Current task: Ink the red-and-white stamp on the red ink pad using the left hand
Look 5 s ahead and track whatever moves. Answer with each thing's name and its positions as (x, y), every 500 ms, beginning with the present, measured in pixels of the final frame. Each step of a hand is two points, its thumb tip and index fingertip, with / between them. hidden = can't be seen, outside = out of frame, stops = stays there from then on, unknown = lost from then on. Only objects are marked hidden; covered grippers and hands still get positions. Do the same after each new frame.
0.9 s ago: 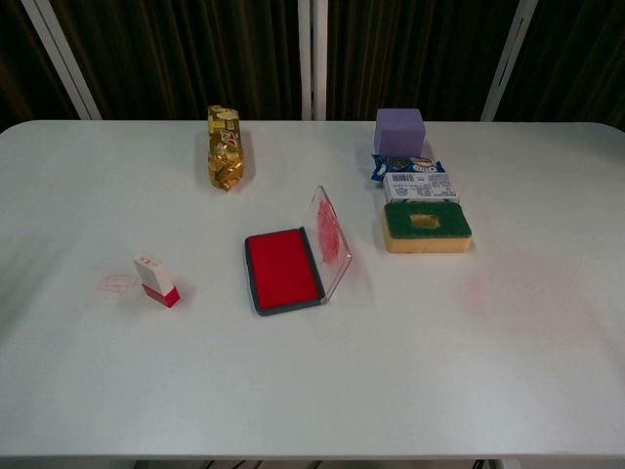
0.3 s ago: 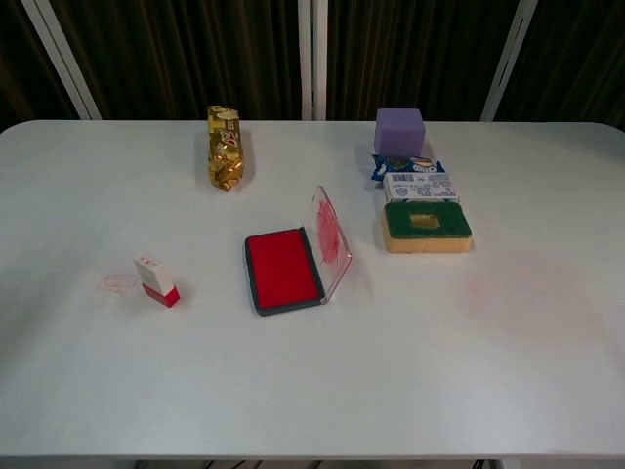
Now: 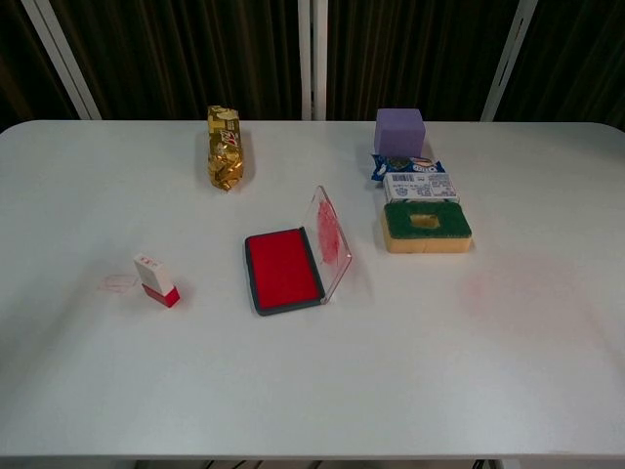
red-and-white stamp: (157, 280) (157, 280) (157, 280) (157, 280) (157, 280) (157, 280) (158, 280) (162, 272) (183, 237) (253, 228) (287, 243)
left robot hand: outside (31, 246)/(83, 180) (101, 286)/(157, 228) (128, 293)/(173, 250) (146, 297)/(174, 270) (150, 292)/(168, 274) (155, 289)/(163, 273) (162, 282)/(165, 261) (185, 245)/(187, 223) (256, 235)/(256, 212) (290, 249)/(290, 225)

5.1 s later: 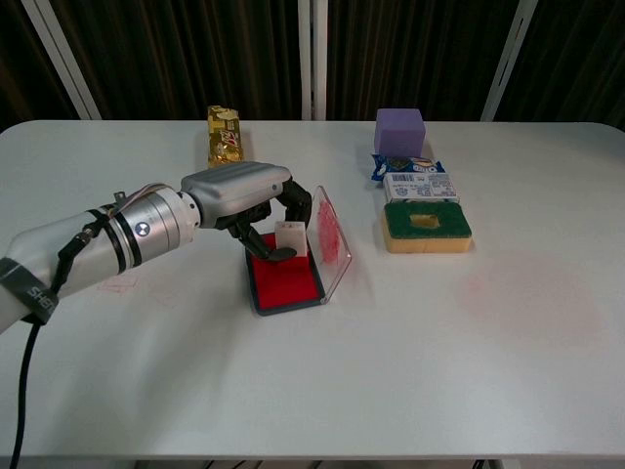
red-and-white stamp: (291, 246) (289, 250) (292, 251) (267, 198) (157, 220) (133, 249) (124, 269) (124, 275) (125, 277) stops
red ink pad with clear lid: (298, 260) (296, 259) (297, 258) (289, 245) stops
left robot hand: (294, 252)/(295, 229) (291, 257)/(294, 233) (294, 258)/(301, 234) (268, 205)/(274, 182) (158, 229)/(167, 205) (135, 257)/(142, 235) (125, 277)/(132, 256) (124, 283)/(132, 262) (124, 285)/(133, 265) (118, 282)/(133, 264) (42, 213)/(56, 196)

